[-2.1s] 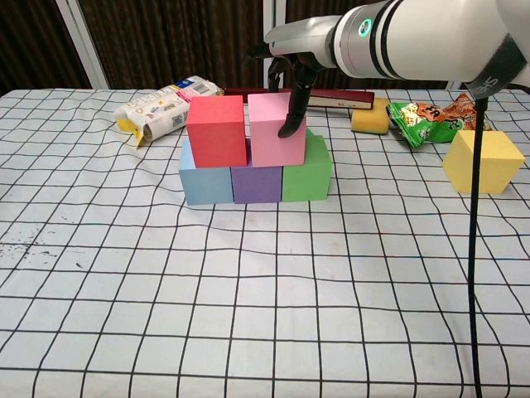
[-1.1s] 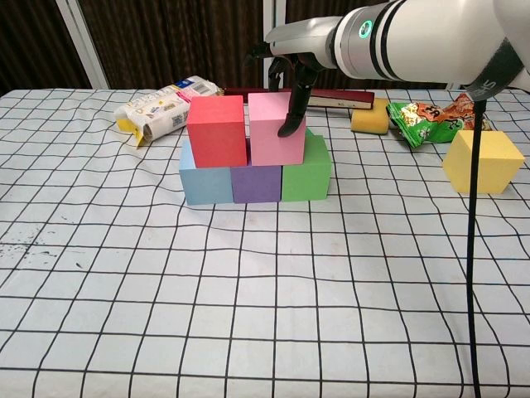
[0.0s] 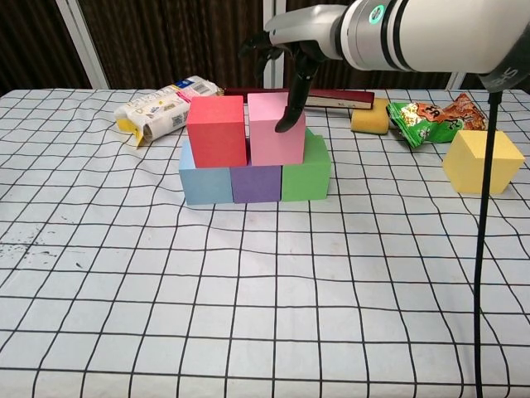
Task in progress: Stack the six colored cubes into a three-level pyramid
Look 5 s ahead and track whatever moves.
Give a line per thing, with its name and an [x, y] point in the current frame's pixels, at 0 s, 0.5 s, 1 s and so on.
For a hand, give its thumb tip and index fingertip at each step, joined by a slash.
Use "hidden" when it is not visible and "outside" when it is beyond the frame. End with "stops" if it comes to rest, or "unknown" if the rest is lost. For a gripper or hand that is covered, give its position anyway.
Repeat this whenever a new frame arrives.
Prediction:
left robot hand: outside outside [112, 166]/[112, 95] [159, 166]/[157, 100] [177, 165]/[174, 102] [184, 165]/[182, 102] [185, 163]/[181, 99] [123, 148]/[120, 80] [0, 145]/[8, 76] outside outside
right robot hand: [278, 129]/[259, 75] [304, 49]/[292, 0] [350, 17]/[339, 0] [376, 17]/[362, 0] [391, 20]/[374, 0] [399, 24]/[381, 0] [397, 27]/[379, 0] [368, 31]/[350, 0] [289, 64]/[273, 11] [239, 111]/[223, 60] [238, 130]/[225, 83]

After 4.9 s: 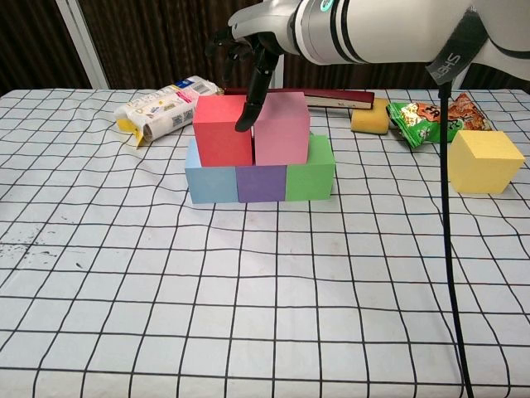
right robot hand: [238, 129]/[225, 80] [237, 133]/[226, 92] [234, 135]/[227, 99] [231, 130]/[229, 100] [231, 130]/[230, 100] [233, 129]/[231, 100] [234, 130]/[231, 98] [234, 131]/[224, 88] [307, 92]/[289, 34] [477, 123]/[448, 69] [510, 150]/[484, 103]

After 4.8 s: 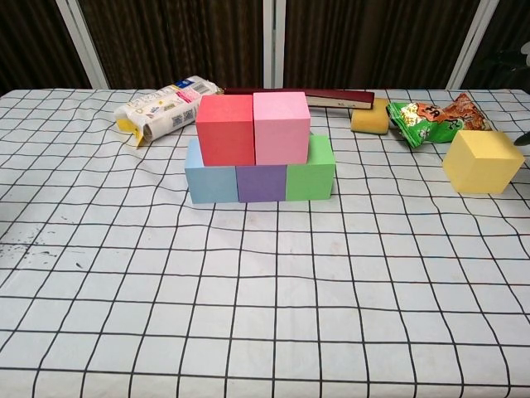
yellow cube: [483, 162] [482, 161] [464, 129] [391, 57] [298, 29] [258, 55] [243, 72] [244, 75] stops
right robot hand: [515, 143]/[484, 93] [503, 160]/[483, 118] [480, 139]/[469, 101] [407, 62]/[399, 31] [311, 29]/[302, 4] [268, 58]/[261, 26] [252, 75]/[247, 43] [252, 80]/[247, 47] stops

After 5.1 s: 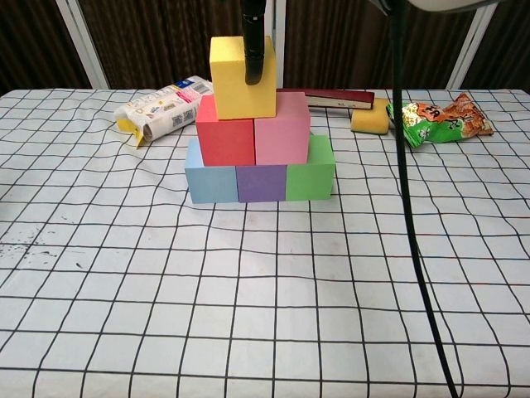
right robot hand: [252, 82]/[247, 50] [248, 82]/[243, 50] [243, 81]/[238, 49] [246, 83]/[241, 50] [247, 84]/[242, 51] [247, 85]/[242, 51] [244, 83]/[239, 50] [243, 85]/[238, 51] [243, 87]/[238, 53] [244, 92]/[239, 54] [245, 94]/[240, 54]

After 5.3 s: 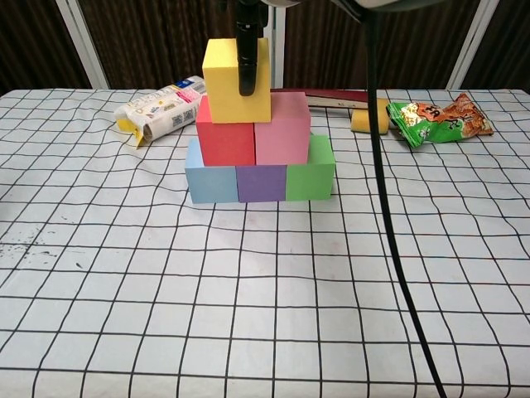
yellow cube: [237, 80] [236, 75] [237, 78] [236, 78] [238, 78] [240, 77] [240, 74] [242, 71] [247, 75] stops
right robot hand: [246, 93]/[241, 53] [244, 89]/[240, 49] [245, 92]/[241, 52] [245, 94]/[241, 54] [249, 93]/[245, 54] [253, 89]/[249, 51] [253, 86]/[249, 48] [255, 83]/[252, 45] [260, 87]/[256, 49] stops

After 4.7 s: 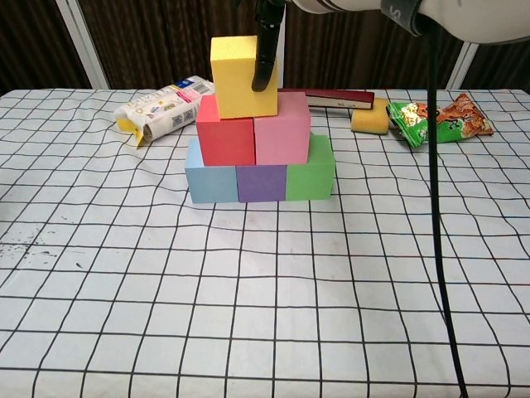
right robot hand: [258, 89]/[253, 51] [258, 89]/[253, 51] [256, 91]/[252, 52] [255, 92]/[251, 53] [255, 93]/[251, 53] [255, 92]/[251, 52] [255, 92]/[251, 52] [257, 96]/[253, 55] [259, 101]/[255, 51] [266, 91]/[263, 30] [330, 75]/[326, 7]

